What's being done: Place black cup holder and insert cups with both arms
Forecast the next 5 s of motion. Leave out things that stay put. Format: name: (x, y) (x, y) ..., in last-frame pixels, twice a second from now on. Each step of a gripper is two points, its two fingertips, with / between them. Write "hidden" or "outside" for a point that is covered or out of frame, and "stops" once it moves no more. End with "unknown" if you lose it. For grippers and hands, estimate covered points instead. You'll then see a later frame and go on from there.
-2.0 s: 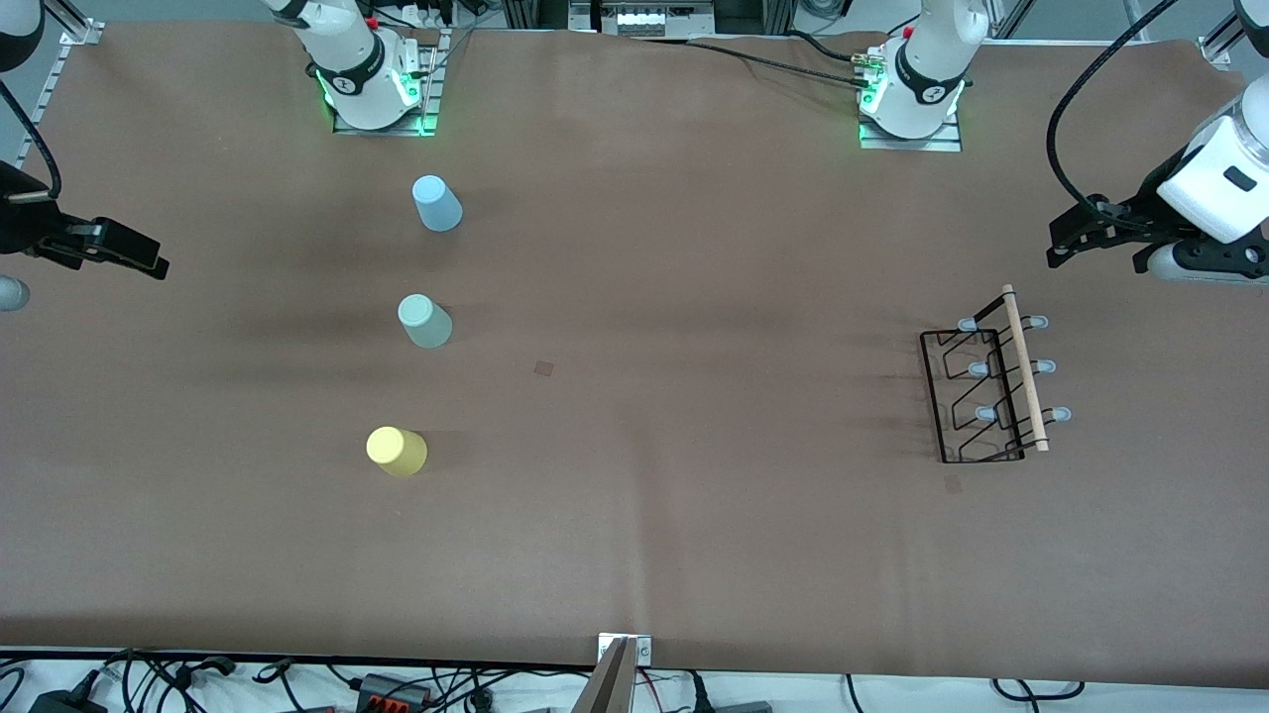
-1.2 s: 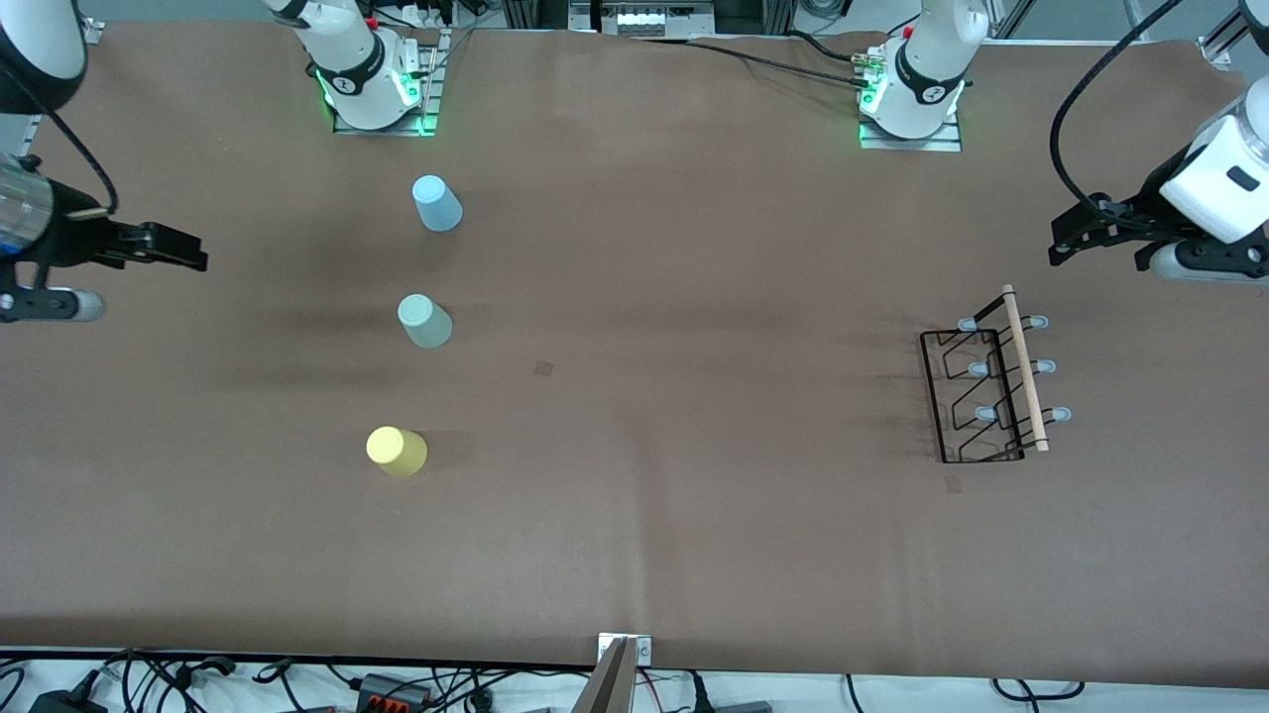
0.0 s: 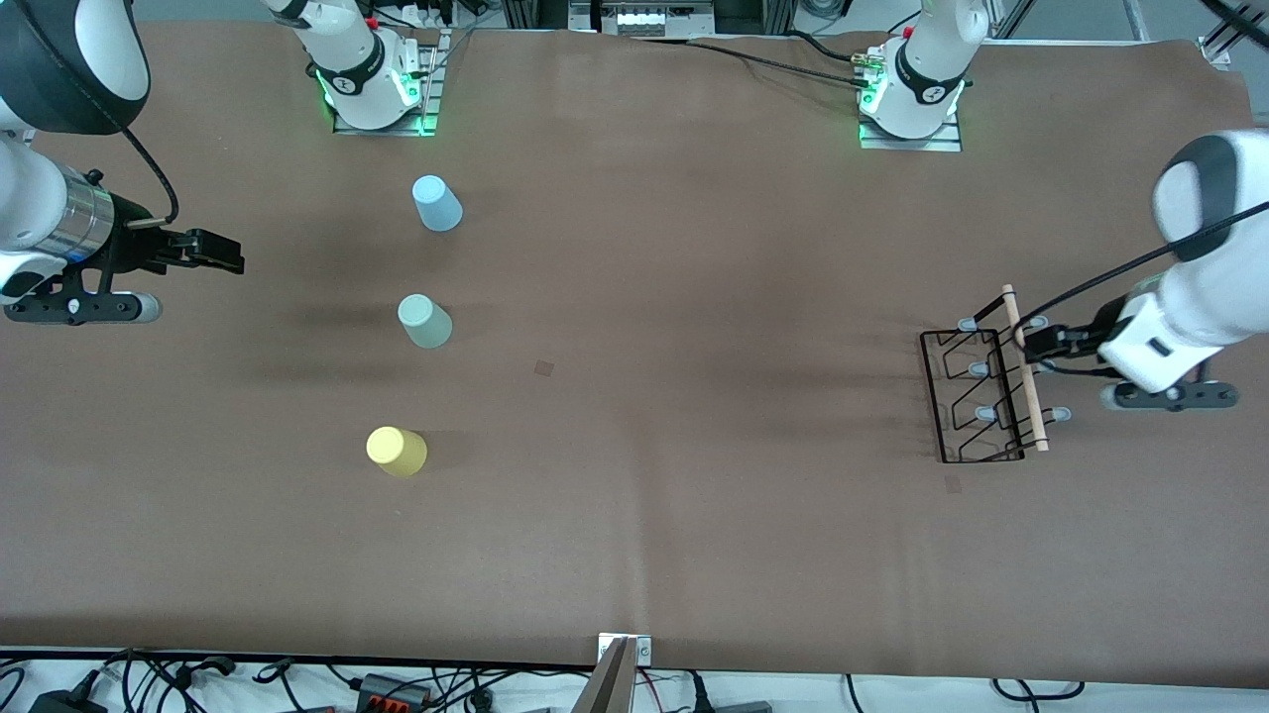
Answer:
black wire cup holder with wooden handle: (989, 382) (989, 382) (992, 382) (995, 382) (922, 360) (809, 325) (722, 305) (669, 305) (616, 305) (597, 305) (597, 305)
robot's left gripper: (1029, 356)/(1095, 356) (997, 363)/(1057, 362) (995, 359)/(1022, 359) (1007, 361)/(1017, 361) (1009, 343)/(1021, 343) (846, 295)/(857, 297) (677, 242)/(687, 244) (594, 257)/(604, 258) (582, 274)/(591, 275) (597, 278)/(634, 282) (705, 256)/(766, 264)
robot's right gripper: (167, 267)/(238, 267) (171, 269)/(242, 267) (174, 268)/(245, 267) (174, 268)/(245, 267) (179, 267)/(248, 266) (202, 286)/(268, 286) (296, 309)/(354, 311) (358, 318)/(411, 321) (362, 318)/(414, 322) (367, 311)/(418, 316) (396, 311)/(446, 316)

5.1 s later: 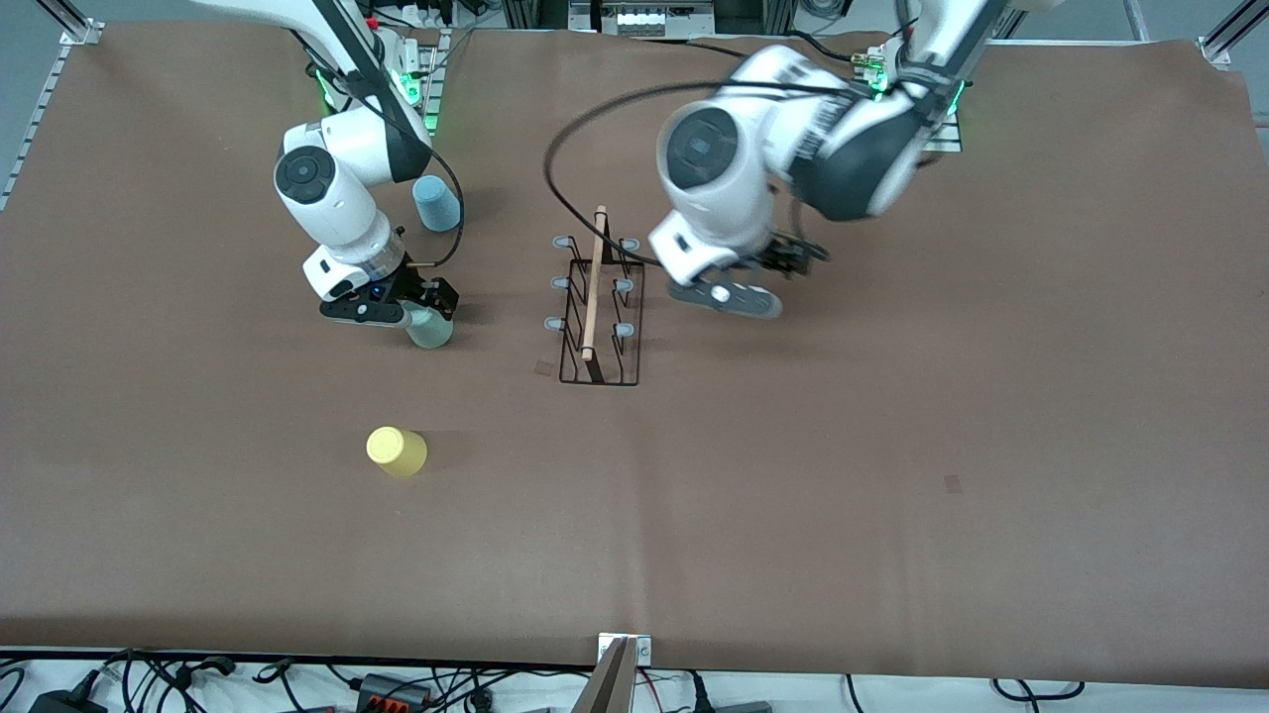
pale green cup: (424, 321) (426, 322) (427, 323) (414, 314) (491, 249) (547, 225) (561, 234) (567, 241) (567, 247) stops
robot's left gripper: (726, 263)/(789, 273) (854, 284)/(930, 284) (925, 293)/(1004, 295) (956, 297)/(1030, 304) (1034, 276)/(1114, 276) (1053, 253)/(1134, 257) (1038, 249)/(1116, 255) (1036, 238)/(1114, 245) (1039, 238)/(1118, 244) stops
robot's right gripper: (398, 312)/(447, 316) (401, 311)/(450, 314) (409, 314)/(443, 316) (386, 303)/(423, 306) (476, 224)/(514, 235) (532, 203)/(568, 214) (549, 215)/(585, 225) (545, 220)/(589, 232) (479, 254)/(533, 263) (345, 348)/(404, 346) (339, 426)/(397, 419)

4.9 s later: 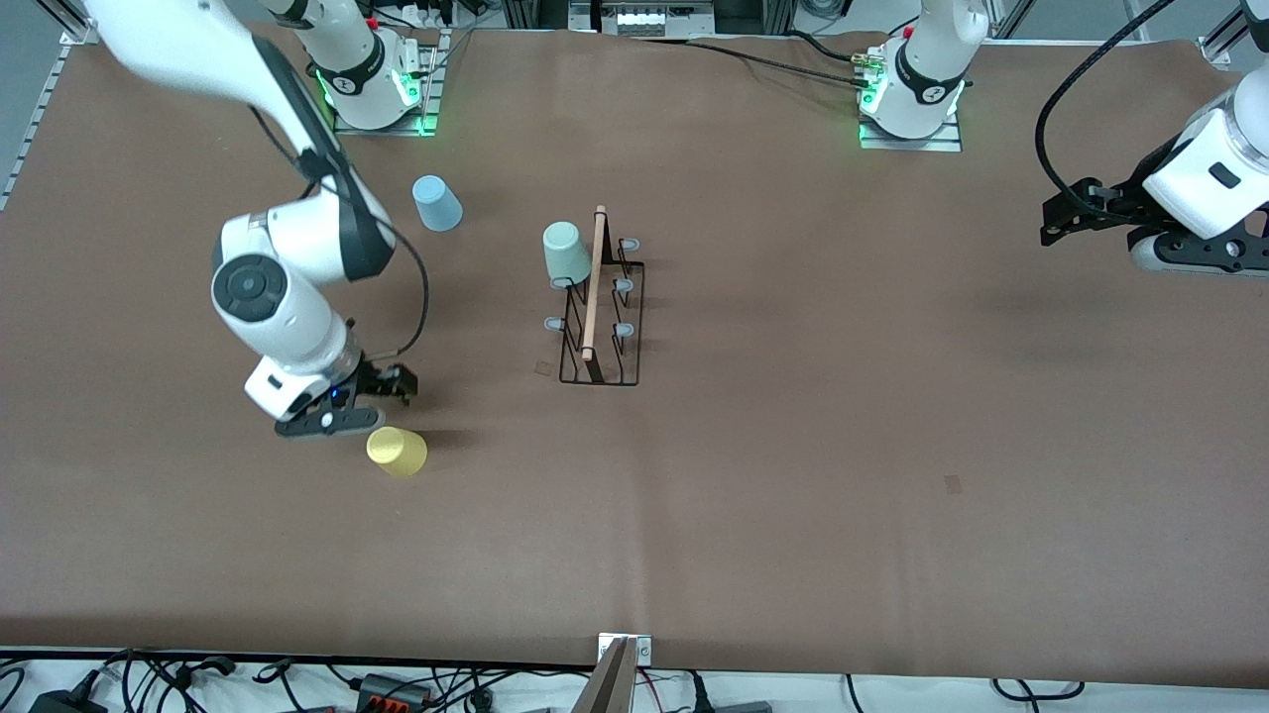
yellow cup: (397, 452) (397, 452) (399, 453) (442, 399) (484, 350) (511, 340) (538, 330) (558, 324) stops
robot's right gripper: (344, 410)/(403, 404) (356, 454)/(412, 447) (372, 460)/(411, 455) (364, 430)/(405, 427) (467, 342)/(508, 349) (516, 317)/(556, 325) (532, 313)/(571, 320) (514, 319)/(566, 330) (376, 324)/(438, 338) (105, 297)/(179, 307) (28, 247)/(109, 261)

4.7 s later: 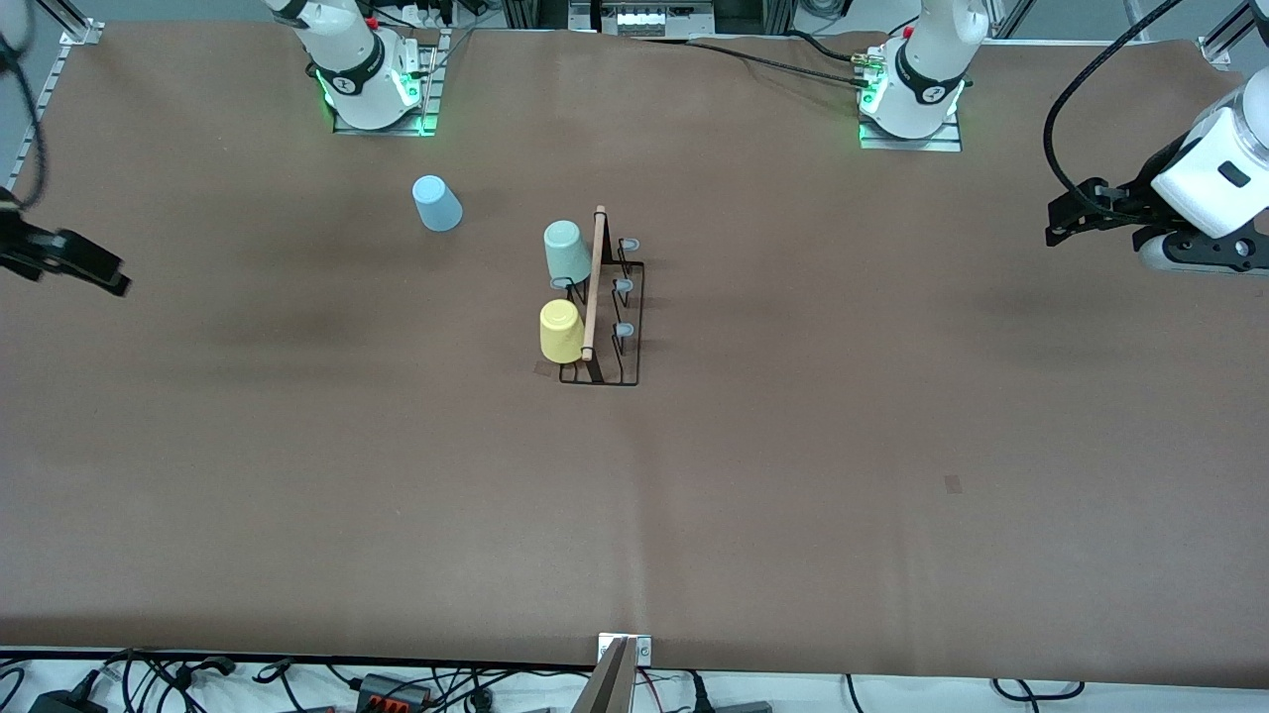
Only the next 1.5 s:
robot's right gripper: (48, 276)/(125, 290) (47, 254)/(126, 266) (68, 263)/(146, 270) (71, 266)/(149, 272)

